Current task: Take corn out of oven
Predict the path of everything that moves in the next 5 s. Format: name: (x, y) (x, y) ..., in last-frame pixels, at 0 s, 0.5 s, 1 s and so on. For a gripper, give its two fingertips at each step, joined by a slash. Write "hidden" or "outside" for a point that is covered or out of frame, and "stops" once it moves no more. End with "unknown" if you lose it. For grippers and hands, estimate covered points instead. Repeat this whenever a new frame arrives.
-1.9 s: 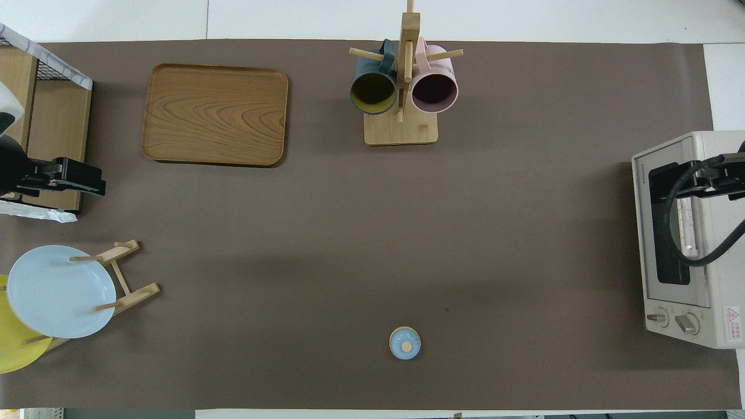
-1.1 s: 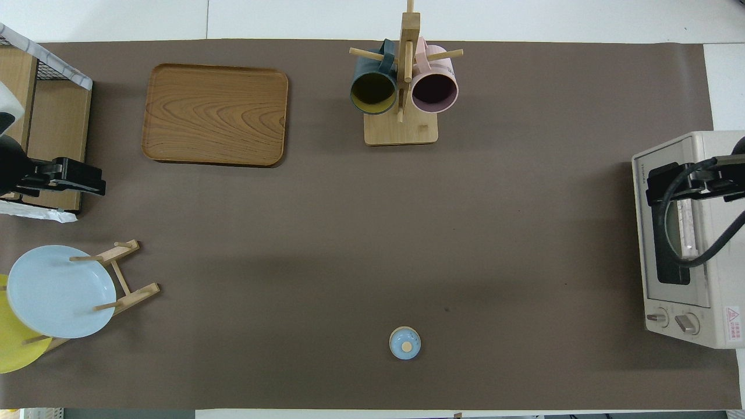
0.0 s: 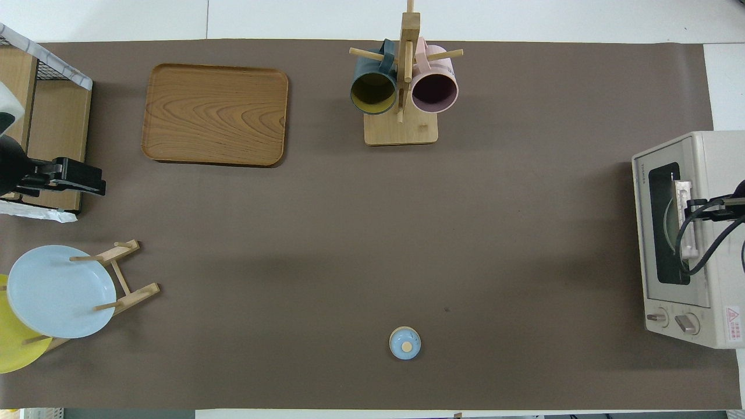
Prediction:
toaster oven door: (670, 223) (670, 223) (670, 223) (664, 224) (647, 225) (614, 227) (604, 228) stops
light green plate: hidden hidden hidden hidden (702, 227) hidden hidden (678, 229) (665, 228) (660, 226) (658, 223)
robot's right gripper: (691, 213)/(691, 213) (693, 213)/(693, 213) (689, 213)/(689, 213) (673, 212)/(672, 213) (622, 210)/(622, 211) (571, 206)/(571, 206) (560, 210)/(560, 210) (541, 205)/(541, 205) (614, 205)/(591, 204) (620, 219)/(597, 217) (618, 227)/(607, 226)

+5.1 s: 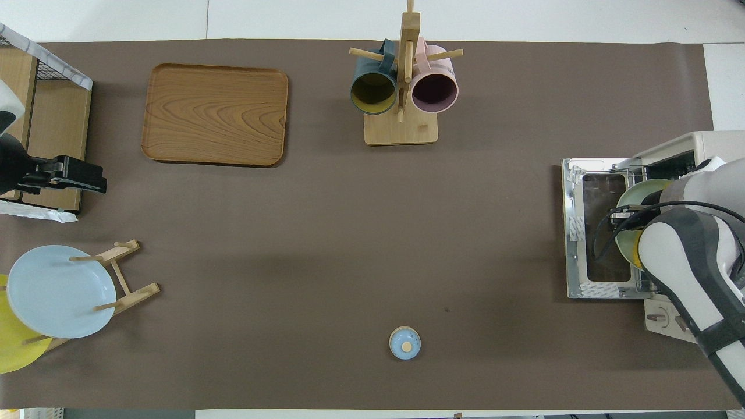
toaster oven door: (603, 228) (603, 228) (603, 228) (603, 228) (603, 228) (603, 228) (603, 228) (603, 228) (605, 228) (622, 226) (664, 223)
light green plate: (658, 223) (642, 213) hidden hidden hidden (402, 230) stops
yellow corn cob: (654, 232) hidden hidden (448, 225) (414, 231) (409, 235) stops
robot's left gripper: (98, 184)/(36, 186) (98, 184)/(36, 186) (98, 184)/(35, 186) (97, 183)/(34, 185) (96, 183)/(34, 185) (101, 180)/(39, 181) (246, 202)/(192, 196) (370, 227)/(324, 215) (410, 229)/(369, 216) (423, 234)/(384, 221) (428, 244)/(391, 231)
robot's right gripper: (615, 226)/(611, 226) (590, 216)/(589, 216) (485, 208)/(483, 208) (385, 224)/(384, 224) (364, 220)/(359, 218) (432, 196)/(424, 194) (544, 212)/(544, 212) (553, 230)/(552, 230) (560, 229)/(560, 229) (587, 222)/(587, 222) (679, 213)/(678, 213)

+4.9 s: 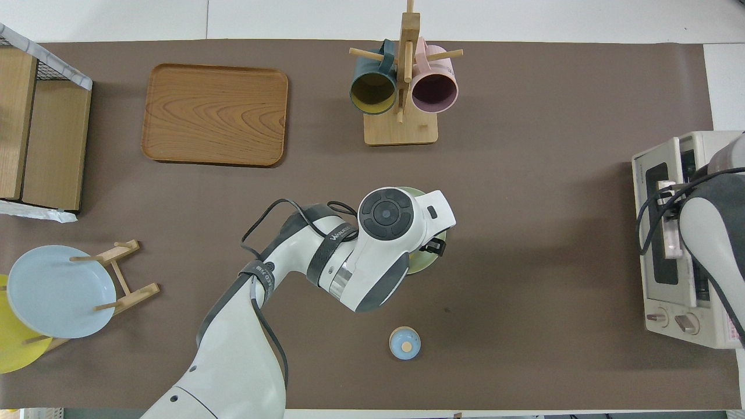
yellow corn cob: (409, 235) (406, 226) (335, 182) (215, 127) (203, 104) stops
robot's left gripper: (428, 243)/(390, 230) (418, 234)/(395, 229) (336, 172)/(311, 172) (226, 127)/(203, 131) (212, 103)/(192, 108) (214, 108)/(191, 112) (194, 97)/(153, 103) (125, 128)/(71, 135) (58, 195)/outside (66, 204)/outside (76, 201)/(10, 208)
robot's right gripper: (670, 213)/(670, 213) (702, 200)/(701, 200) (699, 203)/(690, 204) (702, 201)/(653, 209) (689, 203)/(623, 213) (700, 200)/(632, 206) (715, 196)/(645, 201) (729, 195)/(659, 197) (730, 189)/(660, 191) stops

